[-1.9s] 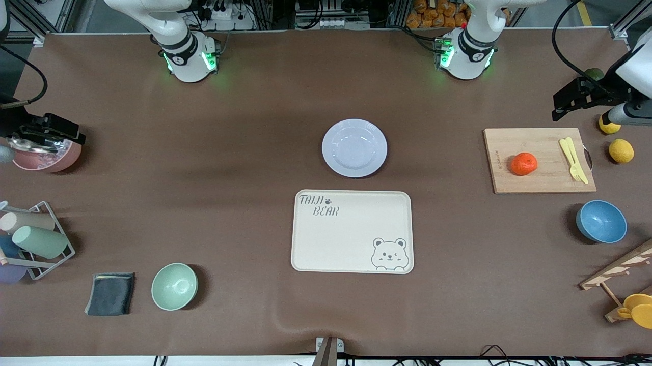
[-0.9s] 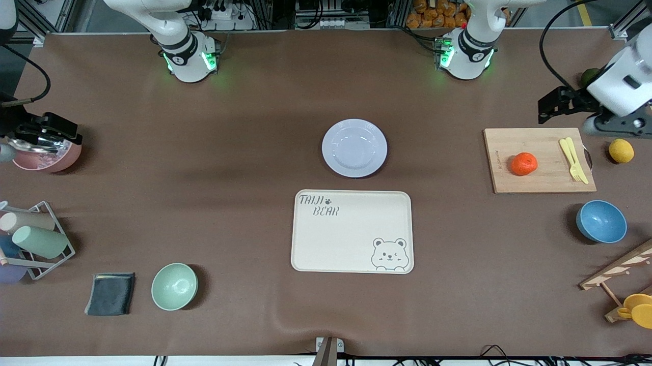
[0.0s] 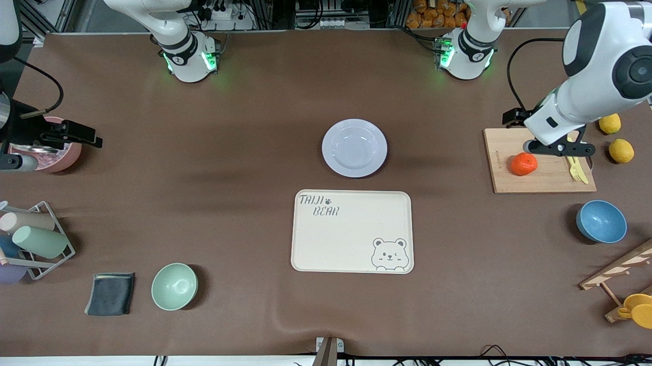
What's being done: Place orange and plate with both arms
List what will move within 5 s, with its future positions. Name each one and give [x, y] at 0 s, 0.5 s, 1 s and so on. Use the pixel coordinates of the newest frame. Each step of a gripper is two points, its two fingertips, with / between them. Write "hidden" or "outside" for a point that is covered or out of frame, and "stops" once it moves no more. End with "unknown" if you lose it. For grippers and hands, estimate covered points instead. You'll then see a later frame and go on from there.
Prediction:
orange: [524, 164] [524, 164] [524, 164] [524, 164] [524, 164] [525, 165] [526, 166] [528, 167] [520, 166] [485, 160] [450, 153]
robot's left gripper: [509, 125]/[545, 127] [523, 129]/[557, 127] [513, 152]/[542, 150] [515, 162]/[543, 160] [510, 165]/[536, 163] [513, 167]/[538, 166] [520, 171]/[541, 170] [523, 170]/[548, 170] [510, 167]/[535, 168] [477, 163]/[501, 163] [440, 156]/[464, 155]
robot's right gripper: [66, 145]/[101, 144] [77, 146]/[108, 144] [106, 157]/[132, 156] [140, 161]/[162, 165] [158, 165]/[176, 170] [174, 167]/[190, 173] [195, 169]/[207, 177] [212, 167]/[221, 174] [228, 169]/[239, 173] [237, 170]/[247, 171] [251, 168]/[262, 168]

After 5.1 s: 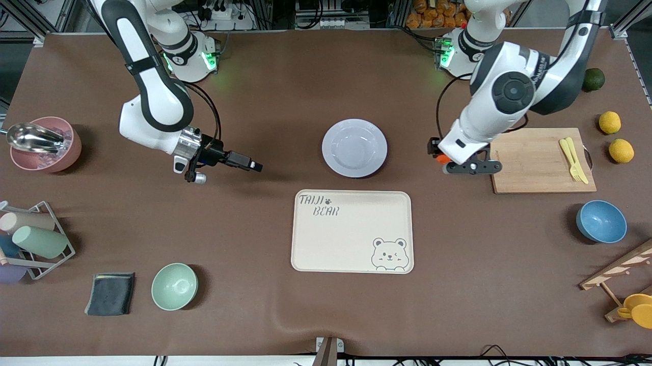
orange: [446, 153] [406, 150] [366, 148] [358, 146] [353, 144] stops
robot's left gripper: [436, 155]/[460, 154] [381, 143]/[403, 141] [350, 147]/[370, 144] [343, 145]/[362, 142] [341, 144]/[364, 141] [342, 161]/[370, 154] [387, 185]/[419, 177] [431, 191]/[466, 186] [480, 175]/[517, 176] [536, 149]/[578, 152] [544, 133]/[588, 133]
robot's right gripper: [251, 168]/[261, 169] [254, 171]/[264, 171] [256, 170]/[266, 170] [258, 170]/[268, 170] [268, 167]/[278, 166] [282, 164]/[292, 162] [296, 158]/[304, 156] [309, 159]/[315, 157] [314, 160]/[319, 159] [319, 158]/[324, 157] [324, 155]/[328, 154]

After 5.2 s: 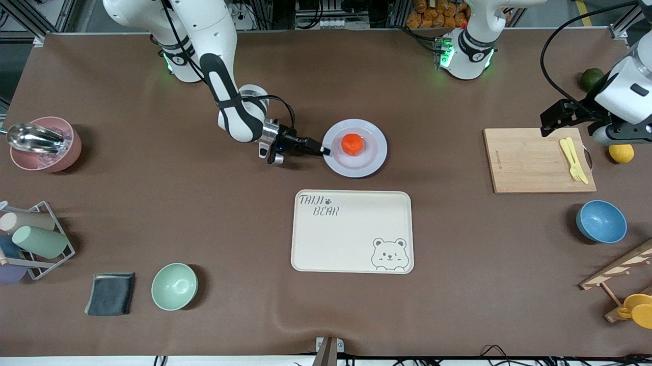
orange: [351, 143] [357, 146] [359, 155] [363, 165] [363, 168] [361, 187] [357, 207] [352, 227] [349, 241] [352, 240] [354, 239]
pale lavender plate: [354, 147] [358, 148] [361, 151] [363, 153] [364, 157] [363, 176] [359, 196] [355, 215] [352, 230] stops
robot's right gripper: [326, 153]/[330, 152] [331, 151]/[332, 151] [333, 152]/[333, 151] [336, 155]/[336, 154] [338, 154]/[338, 154] [333, 172]/[333, 172] [326, 200]/[326, 200] [322, 217]/[322, 217] [324, 223]/[324, 223] stops

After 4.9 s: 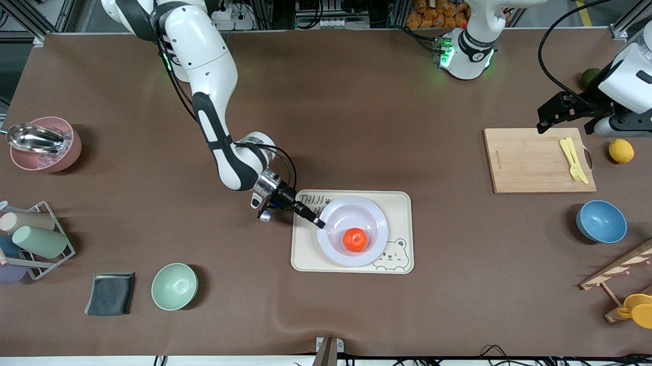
robot's right gripper: [323, 225]/[324, 226] [319, 226]/[322, 227] [314, 226]/[318, 228] [309, 225]/[313, 230] [297, 227]/[301, 233] [265, 224]/[271, 232] [213, 216]/[226, 228] [145, 210]/[164, 218] [81, 196]/[107, 196] [37, 158]/[72, 157] [34, 146]/[71, 145]

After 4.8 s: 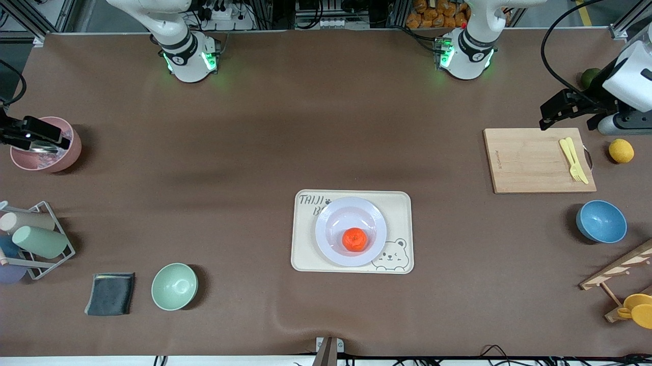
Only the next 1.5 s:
robot's left gripper: [543, 127]/[587, 126] [544, 116]/[588, 118] [546, 111]/[590, 113] [548, 110]/[593, 112]

